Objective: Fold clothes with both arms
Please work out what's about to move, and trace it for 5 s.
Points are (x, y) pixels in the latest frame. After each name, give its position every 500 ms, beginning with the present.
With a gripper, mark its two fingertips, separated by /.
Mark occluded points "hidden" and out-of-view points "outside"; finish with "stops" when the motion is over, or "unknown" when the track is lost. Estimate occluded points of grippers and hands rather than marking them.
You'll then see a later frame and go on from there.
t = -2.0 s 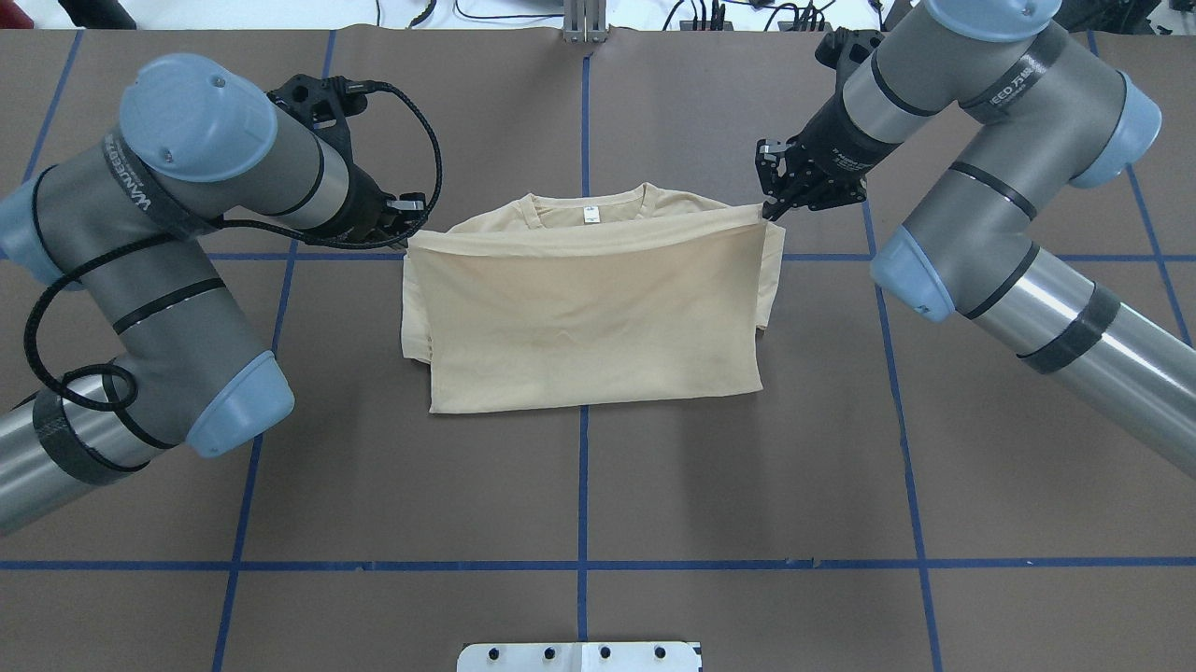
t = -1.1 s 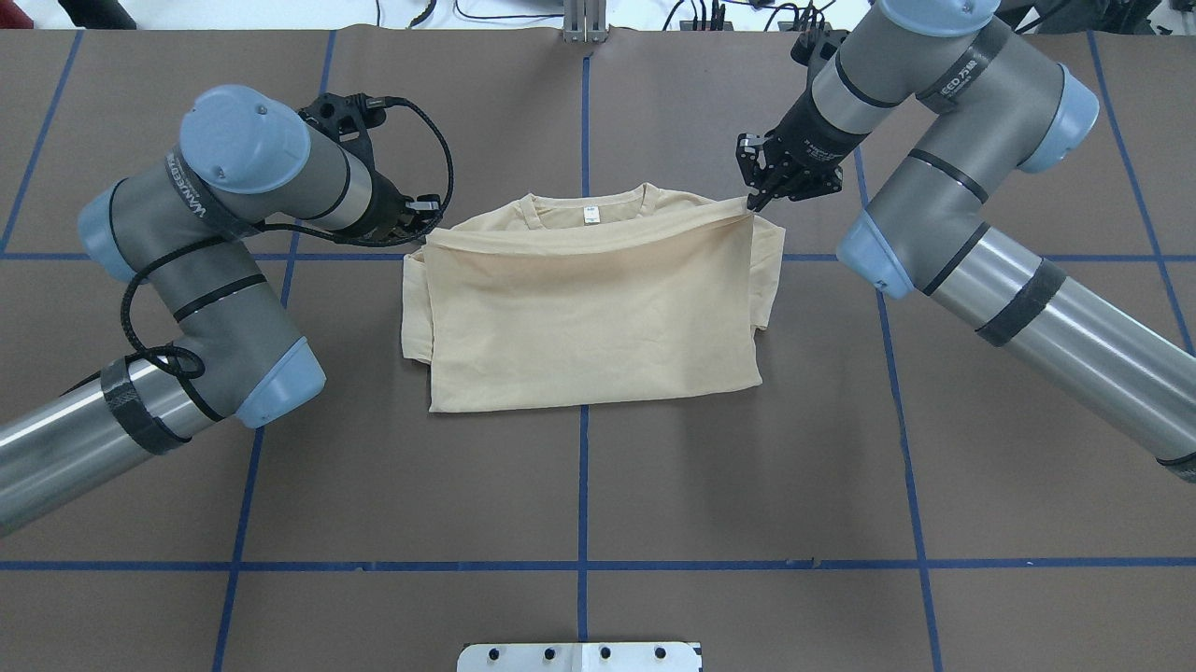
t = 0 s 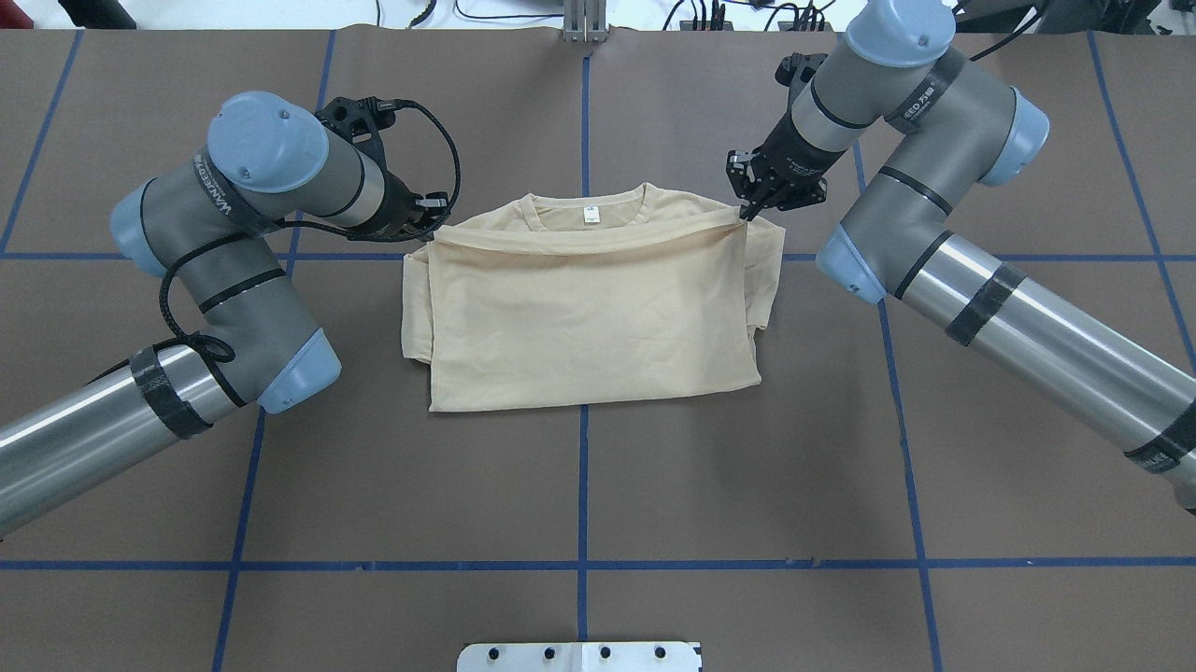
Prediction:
robot's left gripper: (423, 231)/(424, 231) (410, 216)/(411, 216) (410, 209)/(411, 209) (418, 205)/(418, 205) (419, 205)/(421, 204) (387, 211)/(440, 197) (383, 204)/(447, 188) stops
robot's right gripper: (746, 213)/(748, 213) (760, 198)/(761, 199) (763, 194)/(764, 195) (751, 212)/(753, 212) (751, 212)/(754, 213) (737, 193)/(788, 207) (752, 230)/(814, 245) (752, 313)/(815, 331) (731, 368)/(793, 383) (728, 368)/(774, 379) (723, 368)/(770, 378)

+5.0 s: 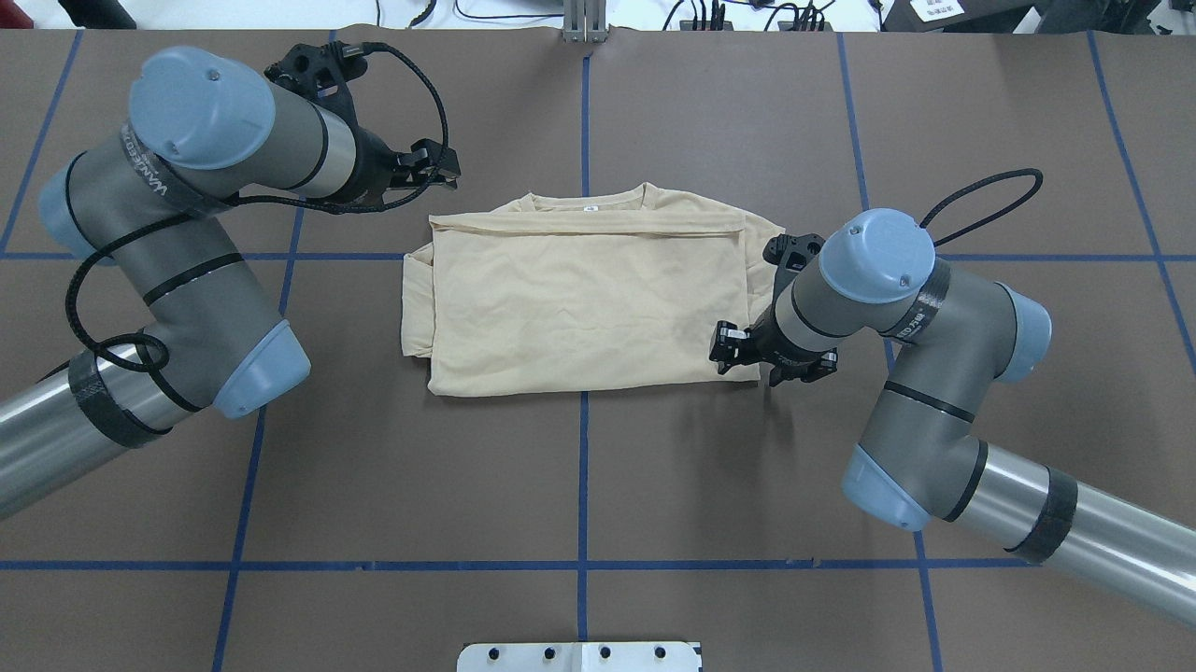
beige T-shirt: (591, 295) (591, 295) (591, 295) (604, 309) (631, 336) (666, 379) (727, 463) (749, 495) stops
robot's left gripper: (384, 201)/(450, 182) (384, 200)/(450, 181) (383, 201)/(449, 182) (379, 203)/(445, 184) (379, 203)/(445, 184) (380, 203)/(446, 184) (379, 200)/(446, 181) (378, 200)/(446, 181) (405, 235)/(473, 217) (481, 381)/(548, 355) (512, 479)/(577, 452)
robot's right gripper: (723, 368)/(770, 378) (730, 373)/(772, 383) (744, 378)/(750, 379) (748, 376)/(749, 377) (771, 404)/(773, 404) (834, 496)/(836, 496) (873, 636)/(875, 636) (862, 664)/(878, 666) (775, 516)/(856, 533) (753, 363)/(835, 384) (751, 294)/(832, 315)

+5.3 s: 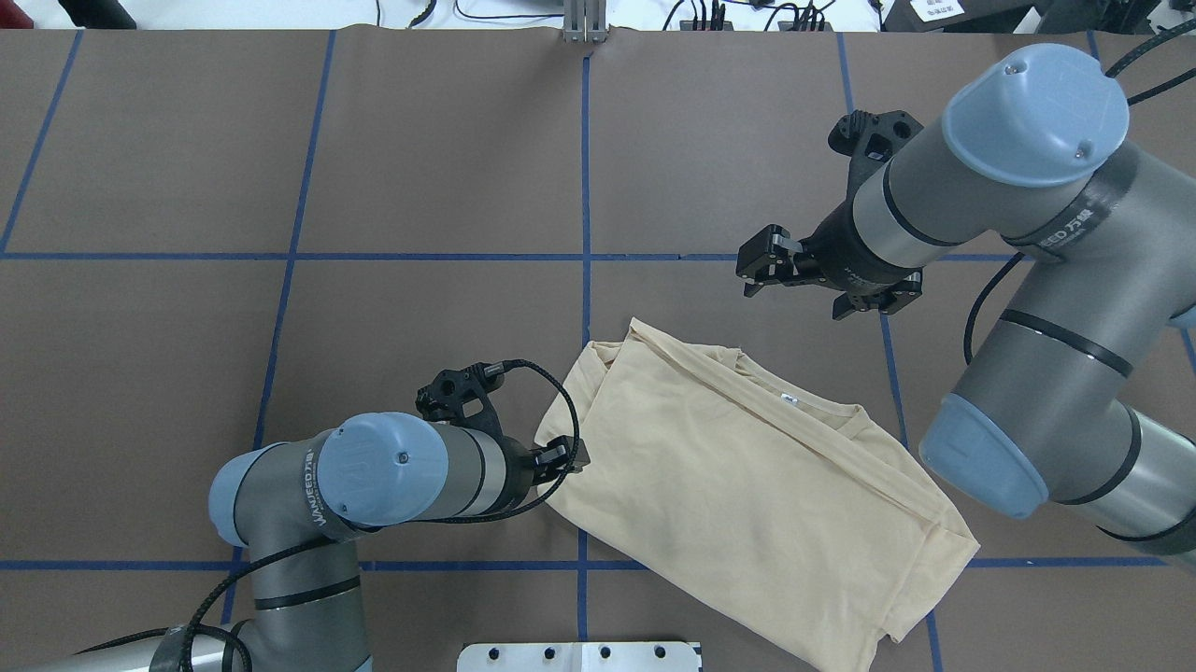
beige T-shirt: (749, 495) (749, 495) (749, 495) (749, 495) (749, 495) (749, 495) (746, 489) (740, 481) (728, 466) (690, 427) (651, 387)
robot's left gripper: (515, 487)/(576, 462) (523, 488)/(576, 467) (524, 489)/(576, 468) (532, 487)/(581, 468) (531, 488)/(580, 469) (543, 485)/(574, 473) (563, 478)/(565, 478) (557, 445)/(559, 445) (546, 383)/(547, 382) (529, 299)/(530, 298) (529, 220)/(530, 219)

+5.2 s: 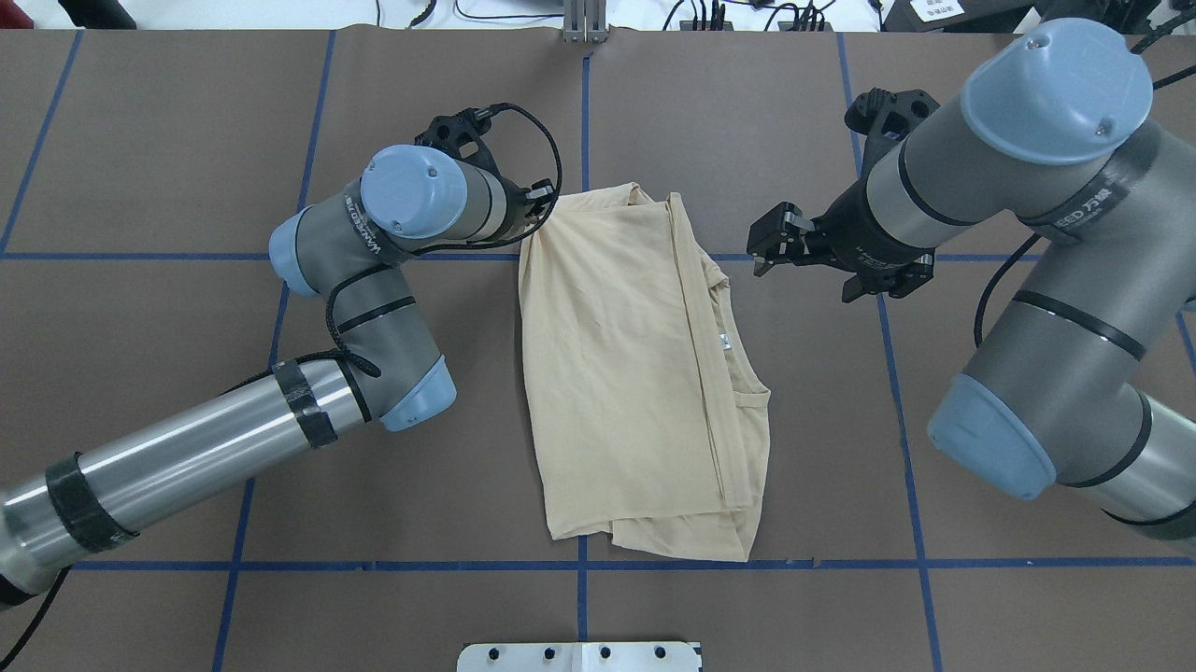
beige T-shirt: (639, 375) (632, 365) (626, 356) (619, 346) stops
robot's left gripper: (529, 204)/(531, 204) (527, 177)/(530, 176) (500, 164)/(541, 147) (434, 200)/(494, 179) (398, 225)/(460, 205) stops
robot's right gripper: (760, 269)/(840, 293) (761, 269)/(842, 292) (755, 281)/(836, 299) (716, 340)/(796, 340) (669, 398)/(738, 375) (654, 439)/(707, 414) (667, 453)/(706, 430) (672, 466)/(699, 448) (678, 471)/(703, 454) (689, 463)/(697, 457) (701, 457)/(701, 457)

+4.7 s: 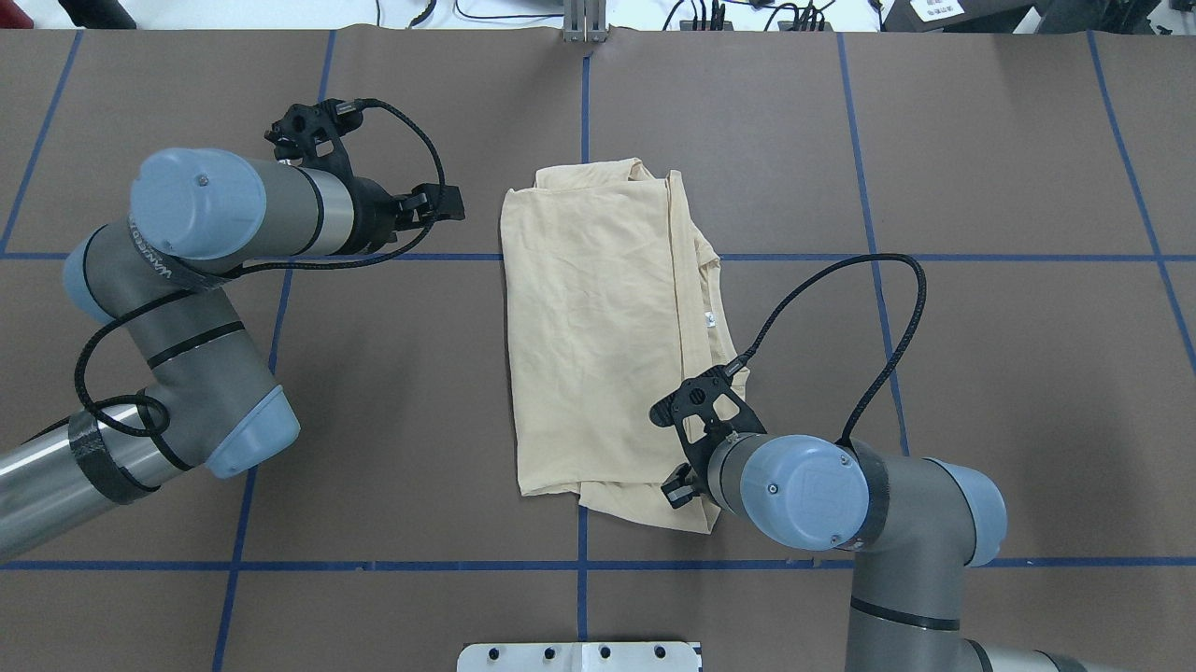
robot's right gripper: (696, 459)/(696, 458) (702, 459)/(704, 458) (690, 469)/(712, 453) (692, 469)/(711, 455) (681, 470)/(702, 454) (674, 464)/(699, 445) (680, 460)/(703, 444) (685, 460)/(708, 443) (687, 466)/(709, 450) (680, 484)/(702, 466) (687, 482)/(709, 465)

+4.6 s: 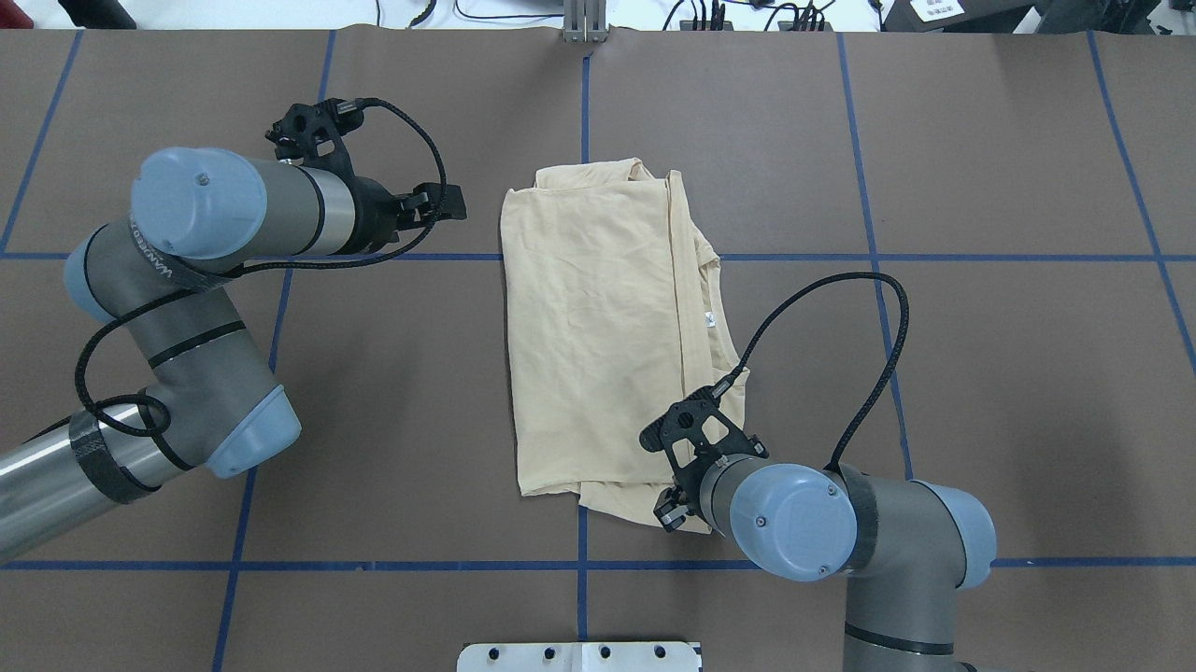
robot's right gripper: (681, 484)/(703, 466) (688, 482)/(710, 465) (692, 478)/(707, 467) (706, 473)/(706, 472) (731, 476)/(731, 476) (742, 487)/(743, 486) (733, 483)/(751, 473) (700, 461)/(760, 429) (700, 462)/(762, 430) (709, 467)/(771, 435) (719, 465)/(781, 434)

